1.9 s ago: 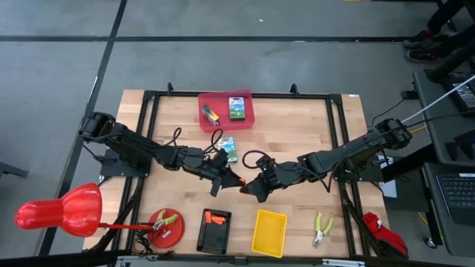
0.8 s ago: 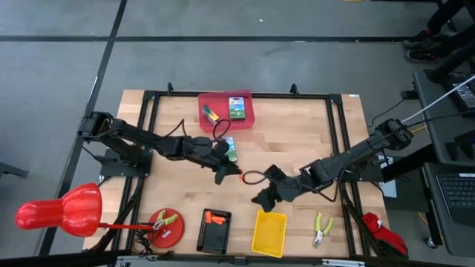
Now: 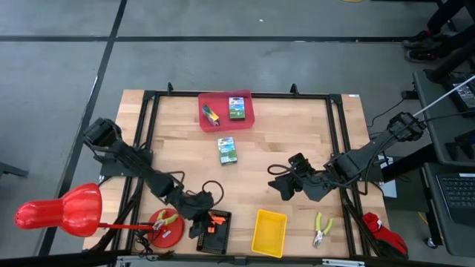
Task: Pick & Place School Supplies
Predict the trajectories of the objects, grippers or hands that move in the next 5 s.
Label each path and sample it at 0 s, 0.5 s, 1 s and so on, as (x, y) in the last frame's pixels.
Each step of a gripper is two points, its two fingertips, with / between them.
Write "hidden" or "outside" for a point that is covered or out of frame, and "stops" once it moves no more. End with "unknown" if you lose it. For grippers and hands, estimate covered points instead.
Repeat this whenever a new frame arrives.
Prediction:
robot's left gripper: (214, 224)/(214, 226) (218, 218)/(218, 222) (226, 198)/(229, 203) (228, 164)/(236, 168) (216, 151)/(225, 152) (218, 142)/(224, 143) (217, 141)/(223, 142) (219, 141)/(224, 141) (220, 143)/(225, 144) (216, 144)/(222, 145) (216, 144)/(222, 144)

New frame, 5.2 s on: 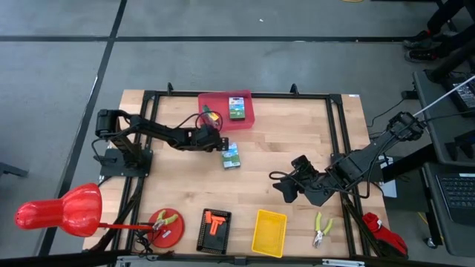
blue and green crayon box: (231, 156) (231, 156) (231, 156) (236, 156) (243, 151) (251, 128) (240, 122) (230, 117) (223, 114) stops
robot's left gripper: (218, 145)/(224, 145) (220, 144)/(225, 144) (221, 145)/(226, 145) (228, 148)/(231, 147) (237, 141)/(237, 141) (244, 121)/(244, 121) (240, 99)/(240, 99) (230, 99)/(230, 98) (235, 115)/(238, 117) (240, 158)/(242, 163) (230, 167)/(230, 173)
robot's right gripper: (273, 185)/(280, 180) (274, 185)/(281, 180) (274, 184)/(282, 179) (274, 184)/(282, 179) (275, 183)/(282, 179) (276, 183)/(284, 178) (277, 183)/(284, 178) (278, 183)/(285, 178) (279, 179)/(287, 175) (310, 211)/(321, 207) (321, 226)/(330, 222)

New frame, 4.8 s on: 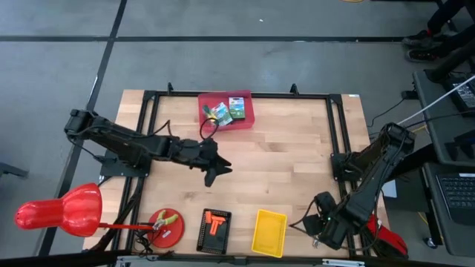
green-handled pliers: (321, 229) hidden hidden hidden hidden hidden (281, 232) (272, 236) (269, 233) stops
robot's left gripper: (231, 166)/(232, 171) (229, 170)/(230, 176) (229, 172)/(229, 178) (230, 171)/(231, 177) (230, 170)/(231, 175) (231, 167)/(232, 173) (229, 170)/(230, 176) (228, 173)/(229, 179) (227, 172)/(228, 178) (201, 184)/(202, 189) (166, 193)/(167, 200)
robot's right gripper: (316, 224)/(327, 221) (323, 230)/(331, 226) (316, 224)/(324, 221) (315, 226)/(323, 224) (316, 221)/(318, 221) (300, 222)/(302, 221) (274, 227)/(276, 227) (265, 229)/(267, 229) (260, 229)/(269, 226) (268, 209)/(278, 204) (280, 198)/(291, 193)

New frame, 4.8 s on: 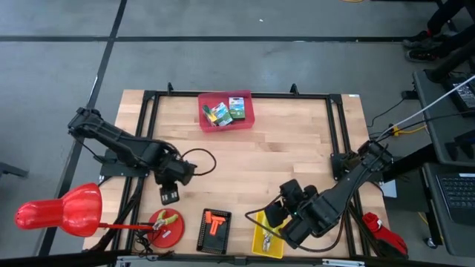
green-handled pliers: (164, 220) (164, 220) (164, 220) (164, 220) (164, 220) (164, 220) (164, 220) (164, 220) (164, 220) (182, 201) (211, 169)
robot's left gripper: (170, 186)/(171, 192) (162, 195)/(165, 202) (169, 211)/(174, 217) (166, 217)/(171, 223) (168, 218)/(173, 224) (166, 216)/(170, 222) (167, 217)/(172, 223) (165, 220)/(169, 226) (167, 222)/(169, 224) (175, 212)/(176, 214) (206, 174)/(207, 175)
robot's right gripper: (274, 203)/(284, 198) (291, 203)/(301, 197) (304, 220)/(313, 211) stops

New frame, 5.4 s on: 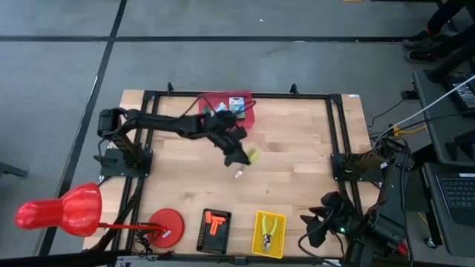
green-handled pliers: (247, 162) (264, 200) (270, 223) (269, 229) (268, 235) stops
robot's left gripper: (248, 163)/(248, 164) (265, 199)/(265, 200) (277, 225)/(277, 227) (272, 233)/(272, 235) (269, 232)/(271, 237) (279, 226)/(279, 230) (283, 181)/(282, 188) (232, 152)/(231, 157) (202, 155)/(201, 159) (195, 160)/(193, 164) (190, 147)/(189, 152)
robot's right gripper: (301, 216)/(309, 209) (301, 216)/(309, 209) (303, 218)/(310, 210) (303, 219)/(310, 210) (304, 220)/(311, 211) (303, 219)/(310, 209) (312, 205)/(316, 194) (322, 178)/(323, 170) (318, 158)/(320, 151) (320, 148)/(322, 141) (320, 150)/(322, 142)

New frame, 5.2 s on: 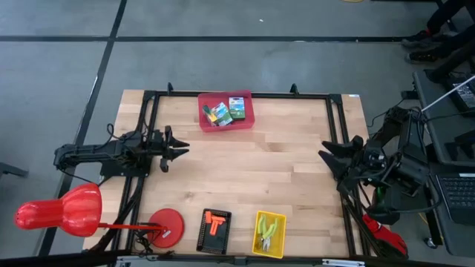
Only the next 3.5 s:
robot's right gripper: (320, 151)/(323, 142) (317, 154)/(321, 143) (313, 161)/(317, 151) (301, 166)/(302, 156) (296, 161)/(296, 153) (301, 165)/(299, 157) stops

